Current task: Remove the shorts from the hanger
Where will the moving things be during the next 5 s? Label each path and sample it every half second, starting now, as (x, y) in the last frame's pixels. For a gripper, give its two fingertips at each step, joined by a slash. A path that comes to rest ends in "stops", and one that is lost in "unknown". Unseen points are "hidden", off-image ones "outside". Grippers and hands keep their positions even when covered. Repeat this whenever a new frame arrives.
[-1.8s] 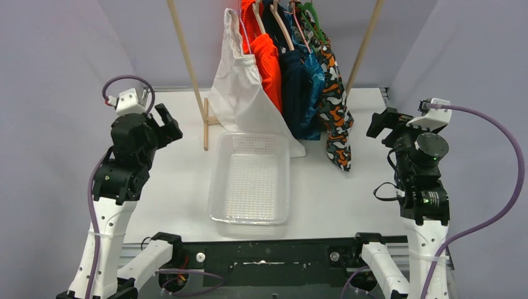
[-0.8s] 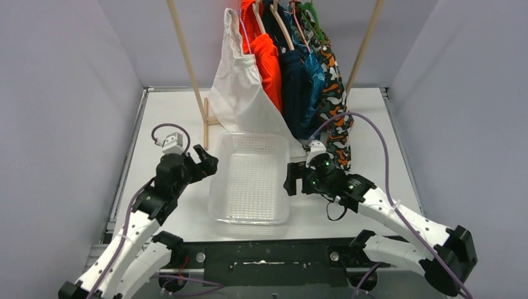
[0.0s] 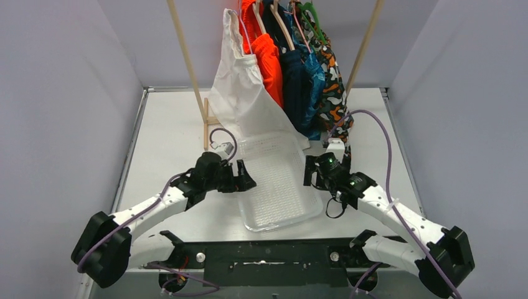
white plastic basket: (275, 180) (324, 182) (322, 181) (341, 175) (361, 170) (377, 168) (386, 168) (389, 168) stops
orange camouflage shorts: (329, 93) (332, 89) (334, 89) (336, 85) (339, 81) stops
robot's left gripper: (239, 184)/(255, 184) (284, 184)/(300, 188) (241, 170)/(260, 169) (208, 171)/(228, 166) (218, 157)/(239, 151) (221, 153)/(241, 145) (215, 167)/(235, 161) (214, 169)/(233, 164) (209, 169)/(227, 159) (204, 170)/(224, 162) (169, 165)/(189, 153)
robot's right gripper: (309, 176)/(334, 176) (342, 166)/(366, 176) (303, 170)/(326, 172) (287, 184)/(311, 180) (325, 171)/(349, 176) (346, 163)/(369, 173) (331, 154)/(351, 161) (317, 173)/(338, 180) (320, 164)/(342, 172) (278, 142)/(299, 137) (251, 113)/(275, 107)

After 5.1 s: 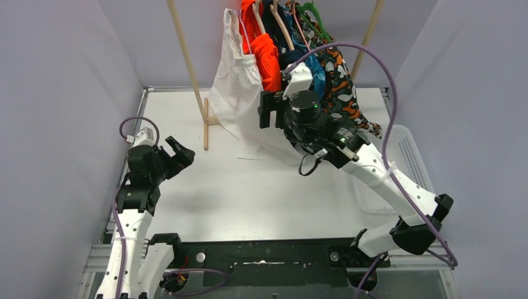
orange camouflage shorts: (337, 80) (337, 80) (337, 80) (330, 85) (325, 80) (328, 75) (334, 85) (341, 121) (340, 170) (329, 188) (321, 184)
green hanger: (315, 24) (315, 24) (315, 24) (305, 26) (317, 24) (328, 21) (340, 38) (360, 83) (354, 139) (332, 163) (328, 154)
robot's left gripper: (174, 163)/(192, 152) (174, 164)/(194, 155) (179, 159)/(199, 152) (183, 160)/(201, 153) (184, 160)/(202, 153) (187, 160)/(203, 153) (189, 159)/(204, 152) (189, 166)/(203, 157) (189, 171)/(204, 162) (194, 167)/(208, 160) (202, 157)/(214, 155)
robot's right gripper: (261, 107)/(287, 102) (341, 65)/(368, 67) (328, 72)/(348, 71) (310, 64)/(315, 63) (298, 68)/(299, 68) (329, 59)/(330, 59) (334, 84)/(335, 84) (365, 132)/(365, 133) (353, 190)/(354, 190) (340, 219)/(340, 219) (331, 203)/(331, 203)

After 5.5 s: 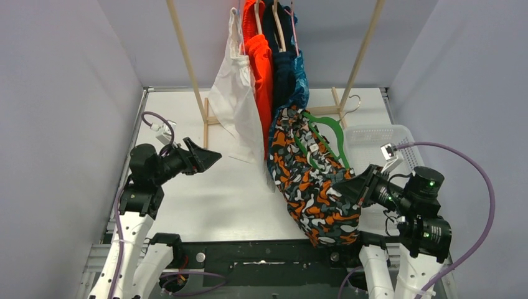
orange camouflage shorts: (314, 179) (306, 182) (298, 184) (298, 185) (298, 186) (293, 185) (283, 184) (266, 189) (254, 197) (251, 200) (250, 200)
green hanger: (324, 145) (308, 149) (292, 154) (293, 156) (293, 159) (292, 154) (289, 144) (250, 155) (218, 173) (216, 181) (217, 182)
robot's left gripper: (209, 155)/(220, 154) (219, 152)/(231, 152) (211, 146)/(225, 148) (206, 148)/(221, 150) (201, 144)/(216, 148) (206, 147)/(219, 150) (167, 147)/(184, 145) (191, 140)/(206, 143) (194, 154)/(208, 158) (209, 153)/(213, 155) (213, 154)/(217, 156)
robot's right gripper: (335, 184)/(335, 184) (322, 170)/(323, 170) (314, 186)/(314, 185) (324, 195)/(324, 194) (319, 191)/(320, 191) (325, 211)/(325, 210) (320, 182)/(320, 181) (263, 191)/(264, 191) (251, 193)/(252, 193) (252, 203)/(252, 202) (252, 204)/(253, 203)

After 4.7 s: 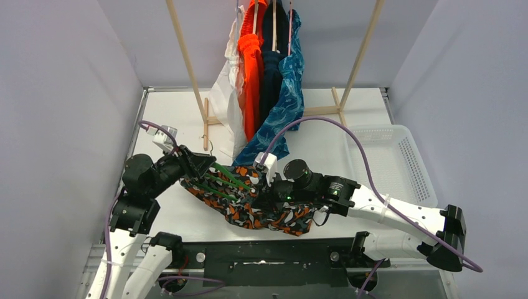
orange camouflage shorts: (250, 200) (250, 200) (248, 200) (239, 194) (238, 195) (237, 195) (238, 196) (242, 196) (244, 198) stops
green hanger: (217, 182) (217, 182) (215, 182) (207, 174) (207, 176) (208, 178) (210, 178) (219, 175) (223, 181) (222, 186) (234, 184)
robot's left gripper: (211, 155)/(215, 156) (213, 154)/(218, 156) (214, 155)/(214, 155) (194, 147)/(194, 147) (199, 153)/(199, 153) (196, 156)/(196, 156) (195, 155)/(195, 155) (200, 151)/(200, 151) (203, 154)/(203, 154) (205, 160)/(205, 160) (206, 160)/(206, 160)
robot's right gripper: (253, 204)/(253, 203) (251, 204)/(252, 204) (249, 204)/(253, 198) (262, 175)/(279, 163) (238, 176)/(245, 171) (241, 175)/(242, 175) (273, 166)/(273, 166) (284, 169)/(285, 169) (280, 173)/(289, 169) (265, 187)/(280, 172) (262, 197)/(264, 194)

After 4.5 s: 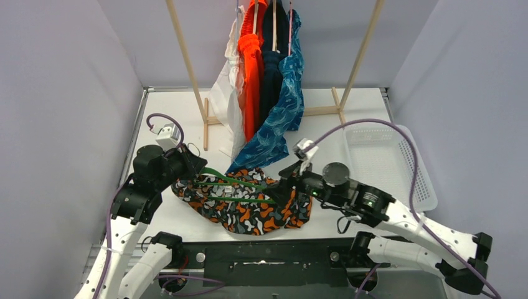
green hanger: (222, 186) (235, 184) (248, 182) (262, 180) (291, 174) (319, 168) (333, 152) (335, 128) (335, 97) (341, 70) (328, 56)
robot's left gripper: (205, 160)/(205, 160) (206, 160)/(206, 160) (208, 159)/(219, 161) (217, 168)/(226, 178) (206, 163)/(219, 171) (207, 162)/(221, 168) (204, 161)/(218, 166) (198, 162)/(214, 164) (190, 169)/(208, 169) (184, 168)/(203, 167) (180, 168)/(200, 166)
robot's right gripper: (264, 188)/(278, 173) (262, 197)/(264, 195) (277, 197)/(277, 197) (307, 200)/(307, 200) (344, 195)/(345, 195) (379, 192)/(380, 192) (359, 166)/(360, 165) (351, 148)/(352, 148) (346, 128)/(346, 128) (352, 91)/(353, 91) (340, 82)/(341, 82)

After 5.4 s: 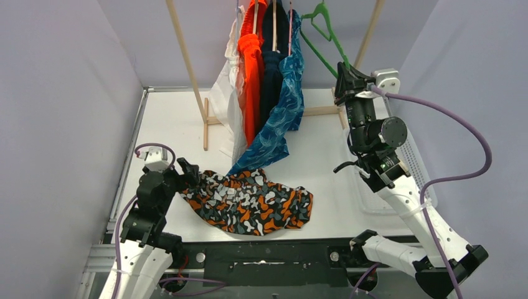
orange camouflage shorts: (246, 202) (246, 202) (246, 202) (246, 202) (246, 202) (246, 202) (246, 202) (246, 205) (256, 202) (264, 196) (281, 192)
robot's left gripper: (176, 169)/(196, 165) (176, 169)/(195, 165) (176, 169)/(195, 165) (173, 170)/(194, 165) (172, 171)/(192, 165) (169, 172)/(190, 165) stops
robot's right gripper: (343, 61)/(344, 61) (342, 54)/(343, 54) (333, 70)/(355, 70) (337, 120)/(362, 121) (278, 179)/(293, 160) (254, 204)/(258, 180) (248, 205)/(250, 181) (252, 206)/(252, 202) (258, 194)/(258, 193) (264, 187)/(264, 186) (286, 179)/(287, 178)

